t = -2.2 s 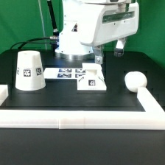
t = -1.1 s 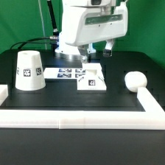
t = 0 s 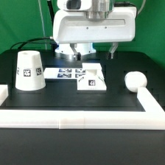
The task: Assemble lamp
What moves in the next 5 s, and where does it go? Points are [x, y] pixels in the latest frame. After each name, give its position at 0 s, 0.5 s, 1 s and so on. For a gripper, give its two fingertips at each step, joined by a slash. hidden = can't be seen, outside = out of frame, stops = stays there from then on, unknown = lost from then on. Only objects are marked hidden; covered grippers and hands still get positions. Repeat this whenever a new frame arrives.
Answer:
white lamp base: [92, 78] [92, 78] [92, 78] [91, 78] [91, 78] [93, 80] [99, 84] [105, 88] [115, 93] [119, 95] [128, 100]
gripper: [80, 59]/[106, 58] [78, 61]/[103, 60] [79, 62]/[104, 61] [79, 68]/[103, 67] [80, 70]/[102, 68] [82, 70]/[100, 69] [83, 71]/[102, 70] [96, 79]/[116, 77] [105, 83]/[126, 81] [110, 86]/[131, 83] [118, 92]/[141, 90]

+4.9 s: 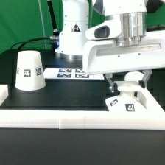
white lamp base: [127, 99] [129, 101] stops
gripper: [117, 91]/[140, 88] [120, 95]/[144, 93] [115, 86]/[144, 83] [112, 75]/[139, 73] [126, 72]/[152, 70] [125, 73]/[151, 70] [128, 74]/[152, 71] [128, 74]/[152, 71] [127, 74]/[151, 72] [127, 75]/[150, 72] [126, 78]/[149, 75]

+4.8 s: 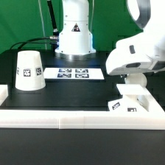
white lamp bulb: [136, 82] [136, 82] [136, 82] [136, 82] [135, 71] [135, 47] [136, 49] [135, 49] [133, 48] [131, 47] [129, 47]
gripper: [126, 76]/[149, 74] [125, 79]/[148, 77] [123, 81]/[146, 79] [125, 81]/[144, 79] [123, 71]/[143, 67] [123, 47]/[143, 44] [125, 49]/[146, 46] [124, 50]/[145, 47] [120, 43]/[142, 41] [117, 45]/[138, 43] [116, 42]/[137, 41]

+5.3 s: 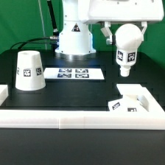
white lamp base: [130, 102] [130, 102] [130, 102] [130, 101] [129, 101] [129, 101] [127, 100] stops
white lamp bulb: [128, 47] [125, 54] [130, 56] [135, 58] [134, 61] [133, 64] [130, 67] stops
gripper: [114, 44]/[135, 43] [112, 49]/[134, 49] [118, 52]/[139, 51] [123, 53]/[143, 52] [122, 54]/[142, 54] [120, 60]/[140, 60] [115, 62]/[137, 62] [113, 63]/[137, 62] [114, 60]/[139, 59] [117, 62]/[141, 59] [118, 63]/[142, 58]

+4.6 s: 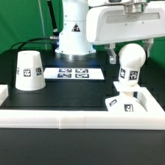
gripper: [118, 62]/[142, 58] [118, 63]/[142, 58] [116, 64]/[140, 59] [118, 64]/[139, 60] [119, 63]/[144, 61] [120, 61]/[146, 62] [122, 61]/[145, 64] [123, 61]/[144, 65] [121, 61]/[149, 64] [119, 63]/[150, 62] [118, 65]/[147, 61]

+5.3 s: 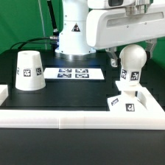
gripper: [119, 65]/[144, 59] [122, 67]/[138, 60] [124, 68]/[133, 61] [123, 67]/[134, 62] [118, 66]/[139, 63] [116, 65]/[142, 64] [118, 63]/[142, 66] [122, 62]/[142, 67] [120, 63]/[145, 67] [119, 65]/[149, 66] [118, 66]/[149, 63]

